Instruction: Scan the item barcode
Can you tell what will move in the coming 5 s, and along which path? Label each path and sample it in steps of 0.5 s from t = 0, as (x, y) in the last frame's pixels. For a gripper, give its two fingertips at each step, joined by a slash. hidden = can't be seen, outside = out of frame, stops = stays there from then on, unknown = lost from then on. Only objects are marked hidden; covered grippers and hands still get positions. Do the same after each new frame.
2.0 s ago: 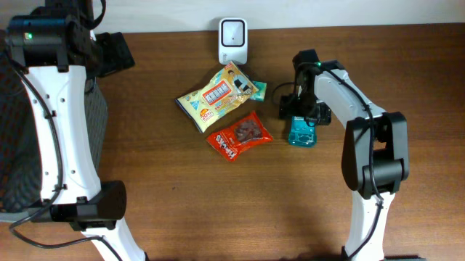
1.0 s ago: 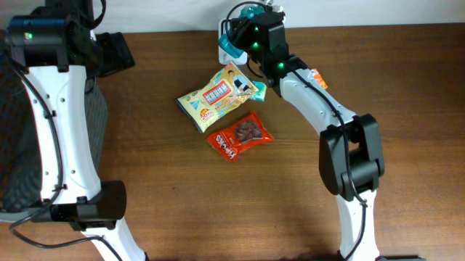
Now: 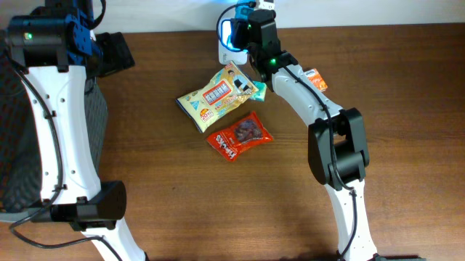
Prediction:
teal mouthwash bottle: (243, 19) (243, 23) (399, 92) (462, 132) (461, 154) (461, 159) stops
small orange packet: (313, 81) (313, 81) (313, 81) (313, 81) (313, 81) (313, 81) (313, 84) (300, 95) (285, 107) (291, 108) hidden
robot's right gripper: (236, 23)/(252, 25) (234, 31)/(250, 33) (418, 57)/(433, 70) outside outside (304, 68)/(334, 65) (299, 85)/(318, 77) (285, 94)/(285, 94) (315, 107)/(330, 114) (291, 111)/(298, 112) (247, 99)/(247, 99)

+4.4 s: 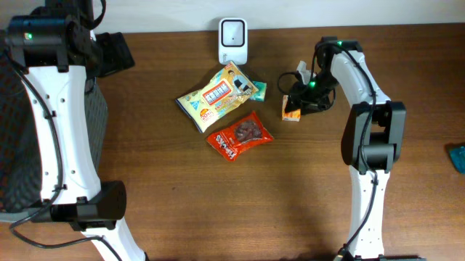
small orange packet: (291, 108) hidden hidden hidden hidden (458, 133) stops
small green tissue pack: (256, 91) (256, 91) (256, 91) (256, 91) (256, 91) (256, 91) (256, 91) (251, 95) (238, 106) (243, 112) (276, 110)
yellow wipes pack: (217, 96) (217, 96) (217, 96) (217, 96) (217, 96) (217, 96) (217, 96) (210, 100) (193, 110) (183, 115) (183, 115)
robot's right gripper: (288, 111)/(301, 113) (259, 93)/(259, 93) (247, 86)/(247, 86) (247, 36)/(247, 35) (362, 38)/(362, 38) (464, 128)/outside (372, 50)/(400, 67) (222, 95)/(246, 87) (231, 106)/(255, 97) (249, 109)/(265, 108) (301, 106)/(321, 102)

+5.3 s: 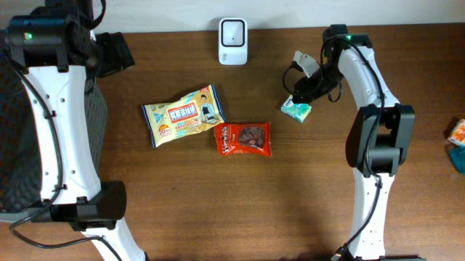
robot's left gripper: (82, 78)/(124, 61) (82, 78)/(124, 61) (82, 78)/(124, 61) (82, 78)/(124, 61) (82, 78)/(124, 61) (82, 78)/(124, 61) (82, 78)/(124, 61) (82, 78)/(124, 61) (82, 78)/(124, 61) (145, 75)/(184, 65) (212, 140)/(244, 138)
robot's right gripper: (296, 101)/(305, 96) (273, 78)/(273, 79) (248, 35)/(248, 35) (250, 29)/(250, 29) (439, 53)/(439, 53) outside (449, 82)/outside (257, 121)/(290, 115) (324, 97)/(356, 109) stops

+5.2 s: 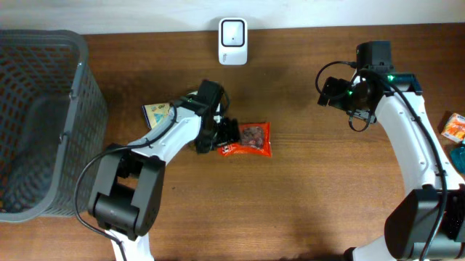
red snack bag: (243, 138) (239, 139) hidden (225, 141) (235, 142) (243, 143) stops
robot's left gripper: (215, 147)/(241, 139) (223, 133)/(223, 133) (155, 96)/(155, 96) (236, 128)/(236, 128) (234, 139)/(234, 139) (246, 144)/(246, 144) (228, 139)/(228, 139) (247, 131)/(247, 131) (216, 113)/(233, 112) (179, 134)/(211, 132) (218, 138)/(233, 133)

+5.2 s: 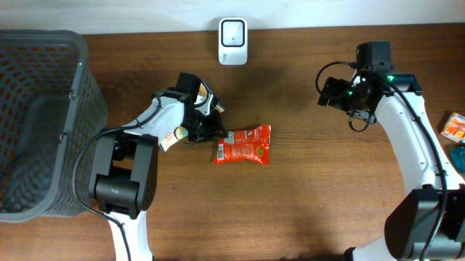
red snack bag: (243, 144) (223, 118) hidden (257, 142) (257, 139) (249, 90) (234, 39) (223, 71) (216, 71) (215, 68) (215, 65)
robot's left gripper: (224, 138)/(227, 137) (196, 81)/(199, 81) (228, 96)/(231, 98) (215, 80)/(246, 88) (147, 96)/(186, 88) stops
robot's right gripper: (324, 97)/(356, 110) (324, 97)/(356, 110) (324, 97)/(356, 110) (324, 97)/(356, 110) (244, 152)/(265, 140) (253, 116)/(253, 116) (237, 29)/(237, 29) (234, 45)/(243, 41) (223, 78)/(236, 68) (212, 77)/(230, 62) (217, 77)/(217, 77)

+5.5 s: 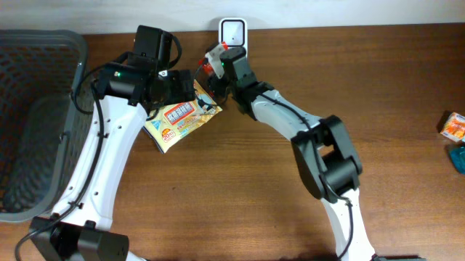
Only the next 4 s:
red snack bag: (214, 62) (223, 45) (258, 7) (357, 56) (453, 130) hidden hidden hidden hidden
robot's left gripper: (147, 97)/(186, 89) (147, 97)/(186, 89) (147, 97)/(186, 89) (147, 97)/(186, 89) (147, 97)/(186, 89) (155, 83)/(185, 76) (196, 109)/(225, 110) (192, 100)/(220, 111) (234, 119)/(254, 130)
robot's right gripper: (210, 75)/(230, 60) (220, 63)/(220, 63) (244, 31)/(244, 31) (425, 71)/(425, 71) outside (336, 98)/(366, 116) (326, 99)/(357, 116) stops

